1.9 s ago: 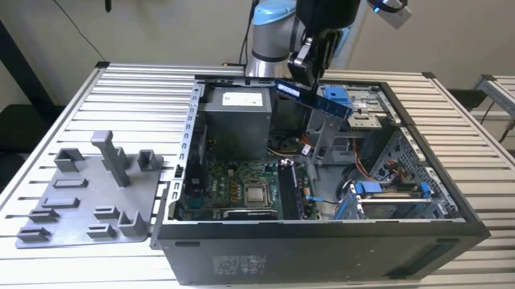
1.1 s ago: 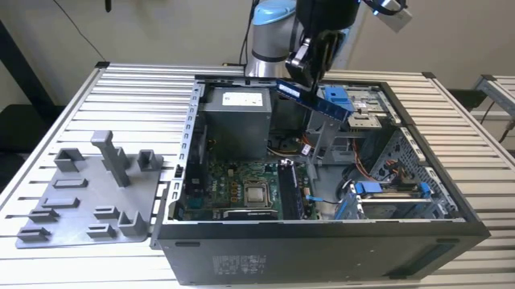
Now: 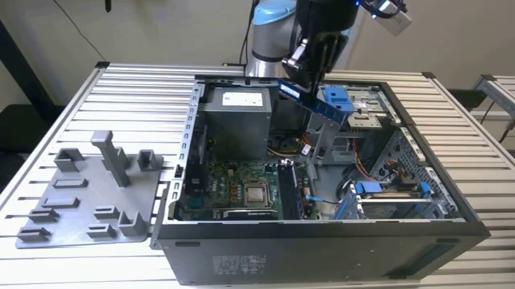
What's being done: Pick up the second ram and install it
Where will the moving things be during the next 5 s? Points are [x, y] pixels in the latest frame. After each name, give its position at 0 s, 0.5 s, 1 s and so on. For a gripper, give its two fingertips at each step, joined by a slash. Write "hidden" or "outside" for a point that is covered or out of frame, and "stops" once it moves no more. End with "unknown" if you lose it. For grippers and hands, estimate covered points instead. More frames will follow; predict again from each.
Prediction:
blue RAM stick: [312, 102] [312, 103] [312, 103] [312, 104] [312, 105] [312, 106] [311, 107] [311, 108] [311, 110] stops

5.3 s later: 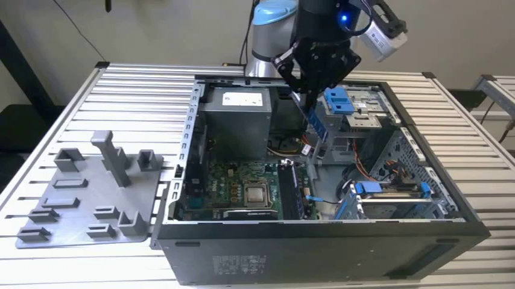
blue RAM stick: [310, 115] [310, 116] [309, 118] [309, 119] [308, 120] [308, 120] [308, 121] [308, 121] [308, 122] [309, 124] [309, 127]

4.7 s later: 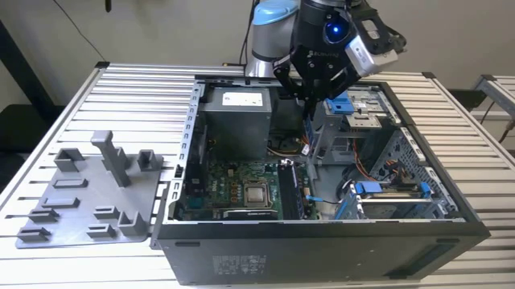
blue RAM stick: [309, 125] [309, 128] [309, 131] [309, 134] [309, 136] [309, 138] [309, 140] [308, 142] [307, 146] [306, 149] [305, 153]
gripper: [307, 114]/[305, 114] [307, 117]/[304, 117] [307, 120]/[305, 120] [308, 123]/[306, 123] [308, 125]/[306, 125] [307, 127]/[305, 127] [307, 130]/[304, 130] [306, 132]/[304, 132] [305, 135]/[303, 135] [306, 137]/[304, 137] [307, 142]/[304, 142]

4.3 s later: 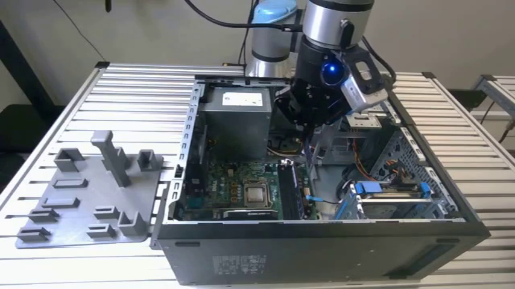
blue RAM stick: [307, 148] [305, 151] [304, 155] [303, 158] [301, 161] [300, 163] [299, 166] [297, 169] [295, 171] [294, 174] [293, 177]
gripper: [306, 137]/[304, 136] [307, 139]/[304, 139] [306, 146]/[304, 146] [304, 148]/[302, 148] [300, 151]/[298, 151] [299, 153]/[297, 153] [298, 156]/[296, 156] [296, 160]/[294, 160] [295, 163]/[293, 163] [293, 166]/[291, 166] [292, 168]/[290, 168]

